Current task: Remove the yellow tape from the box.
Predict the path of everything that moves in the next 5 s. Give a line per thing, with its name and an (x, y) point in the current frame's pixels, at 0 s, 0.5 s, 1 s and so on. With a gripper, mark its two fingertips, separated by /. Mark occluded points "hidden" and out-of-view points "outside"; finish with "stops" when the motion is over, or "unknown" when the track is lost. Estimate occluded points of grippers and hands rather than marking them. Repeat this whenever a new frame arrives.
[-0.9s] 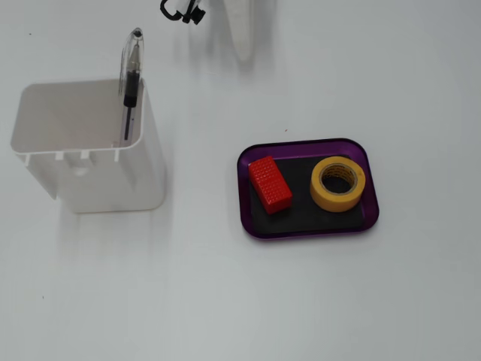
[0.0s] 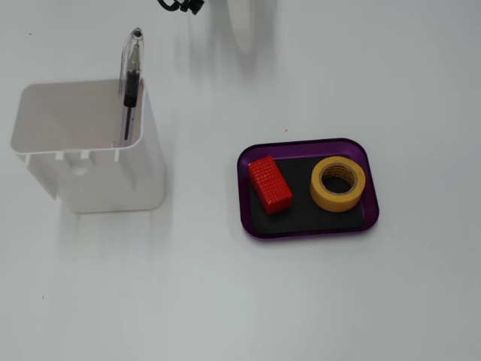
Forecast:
yellow tape roll: (337, 184) (337, 184) (337, 184) (337, 184) (337, 184) (337, 184) (336, 182) (331, 171) (324, 109) (302, 47) (273, 91)
white robot gripper: (245, 50)/(245, 50) outside outside (331, 159)/(325, 146) (332, 172)/(326, 155) (333, 178)/(328, 161) (331, 176)/(328, 165) (326, 164)/(323, 155) (317, 102)/(315, 95) (296, 42)/(294, 36) (269, 77)/(268, 73)

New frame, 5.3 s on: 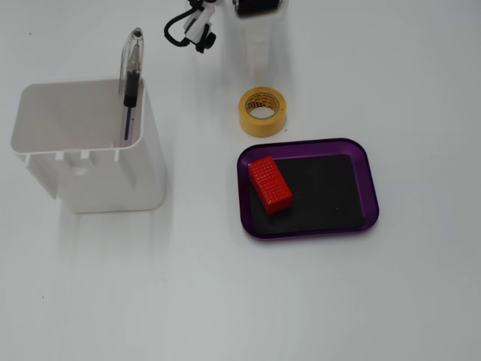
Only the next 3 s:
white robot gripper: (259, 81)/(259, 81) (255, 66)/(254, 66) (250, 51)/(250, 50) (248, 52)/(248, 51) (246, 55)/(246, 54) stops

